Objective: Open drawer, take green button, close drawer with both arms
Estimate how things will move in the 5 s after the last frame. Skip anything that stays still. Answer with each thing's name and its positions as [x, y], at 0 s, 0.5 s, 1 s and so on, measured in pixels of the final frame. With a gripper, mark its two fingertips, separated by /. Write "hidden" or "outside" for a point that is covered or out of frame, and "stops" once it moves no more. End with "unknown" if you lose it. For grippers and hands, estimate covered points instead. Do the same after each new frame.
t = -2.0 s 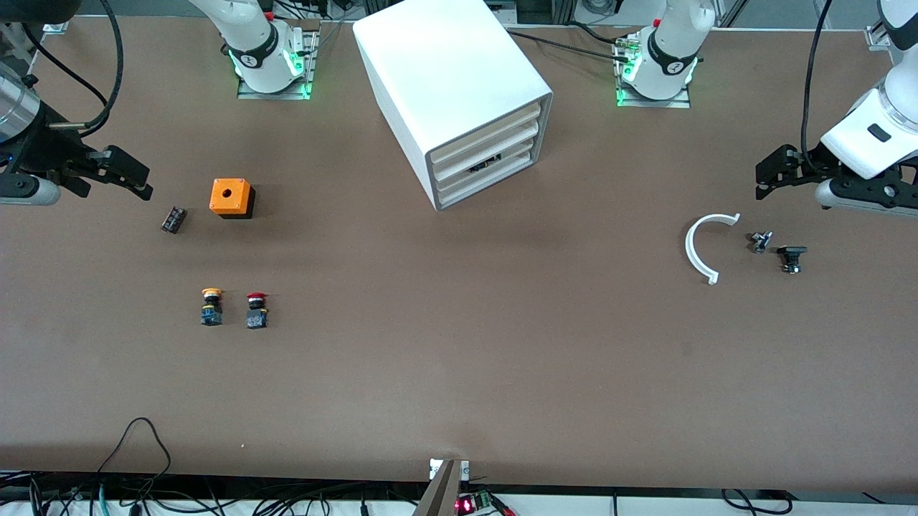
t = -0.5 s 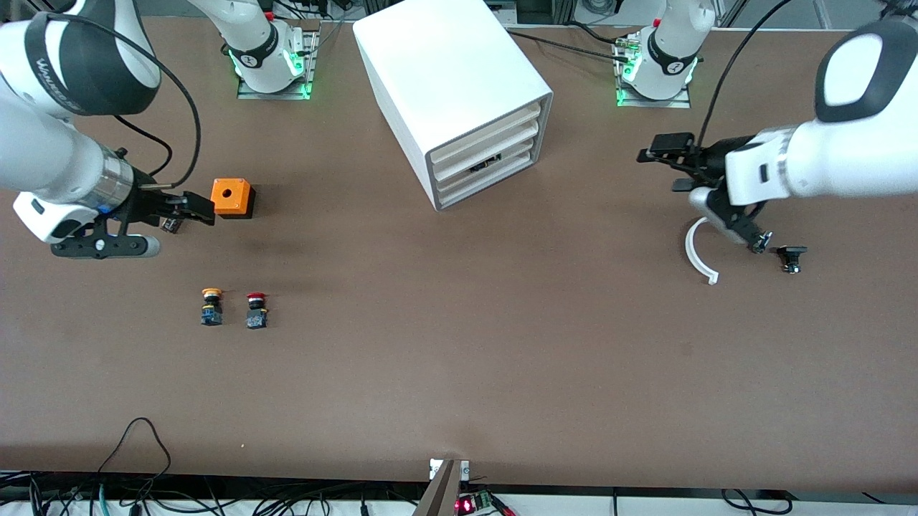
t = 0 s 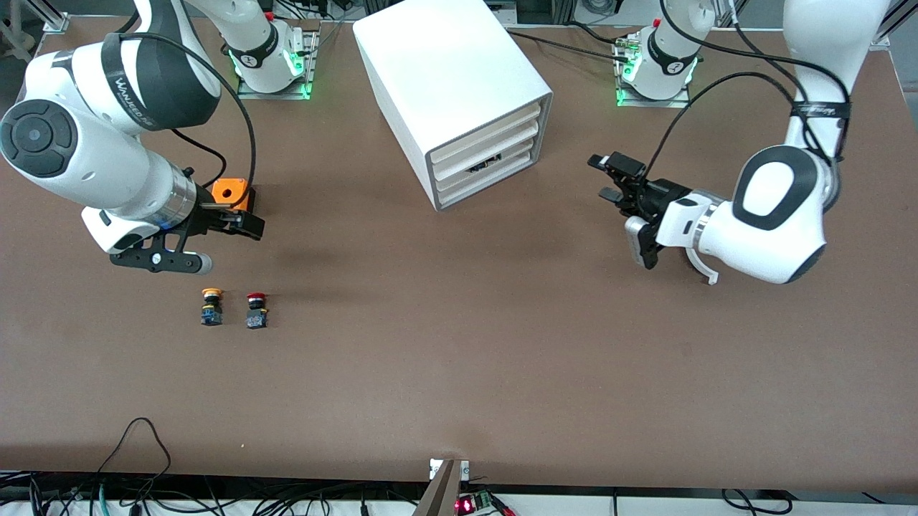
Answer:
white bottom drawer: [468, 142] [468, 142] [468, 142] [468, 142] [468, 142] [468, 142] [479, 158] [497, 189] stops
green push button: [485, 163] [485, 163] [485, 163] [485, 163] [485, 163] [485, 163] [499, 184] [518, 219] stops
robot's left gripper: [589, 160]/[599, 189] [551, 147]/[554, 170] [533, 149]/[538, 166] [514, 151]/[516, 163] [507, 150]/[508, 157] [506, 153]/[507, 156] [523, 178]/[524, 182] [543, 216]/[544, 219] [548, 217]/[550, 229] [573, 215]/[574, 236] [610, 227]/[622, 242]
robot's right gripper: [208, 230]/[257, 235] [255, 230]/[298, 248] [285, 233]/[320, 260] [308, 236]/[337, 268] [328, 242]/[354, 278] [352, 246]/[375, 285] [400, 237]/[422, 276] [446, 222]/[468, 260] [482, 218]/[501, 253] [500, 218]/[517, 251] [508, 211]/[526, 242]

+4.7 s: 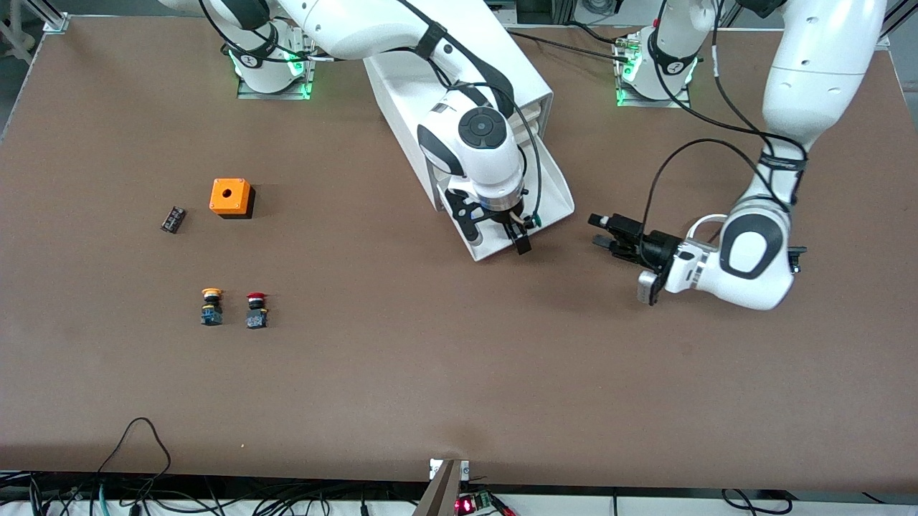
white bottom drawer: [501, 195] [501, 195] [501, 195] [501, 195] [501, 195] [501, 195] [495, 185] [480, 161] [470, 145] stops
green push button: [522, 224] [522, 224] [522, 224] [504, 228] [455, 242] [407, 255] [340, 286] [304, 304] stops
robot's left gripper: [588, 219]/[592, 238] [615, 228]/[634, 240] [608, 223]/[648, 226] [619, 246]/[662, 245] [582, 275]/[621, 264] [537, 267]/[570, 252] [514, 241]/[547, 228] [497, 215]/[530, 203] [478, 189]/[511, 178] [473, 182]/[507, 172] [495, 209]/[533, 203]
robot's right gripper: [503, 217]/[520, 249] [508, 210]/[525, 240] [508, 224]/[517, 237] [502, 223]/[510, 237] [459, 242]/[472, 255] [394, 274]/[412, 280] [329, 298]/[348, 297] [287, 321]/[305, 317] [291, 319]/[307, 315] [269, 323]/[307, 316] [210, 308]/[252, 304]

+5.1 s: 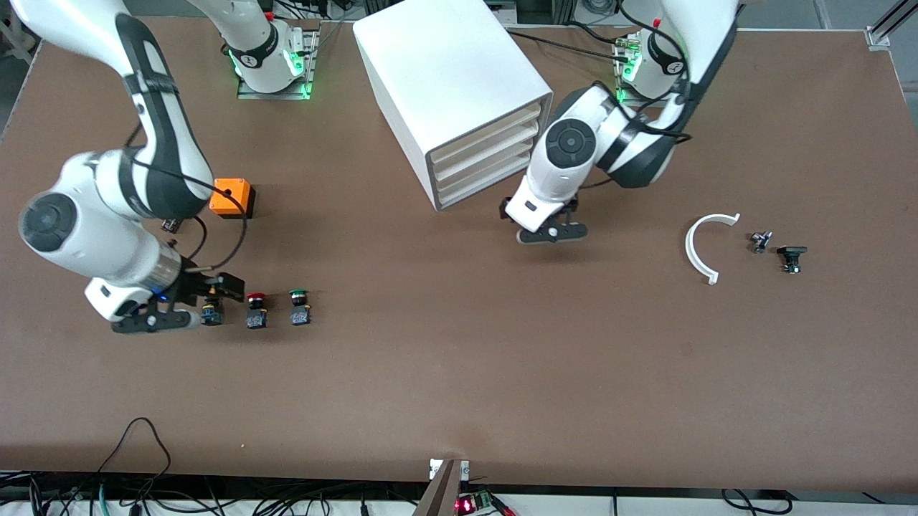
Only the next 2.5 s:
robot's left gripper: [512, 218]/[552, 214] [570, 232]/[619, 235] [657, 217]/[712, 231] [707, 197]/[761, 213] [734, 187]/[790, 196] [731, 187]/[787, 195]
robot's right gripper: [195, 301]/[239, 297] [154, 242]/[201, 239] [110, 193]/[163, 191] [92, 185]/[148, 187] [94, 189]/[150, 191] [91, 196]/[148, 198]

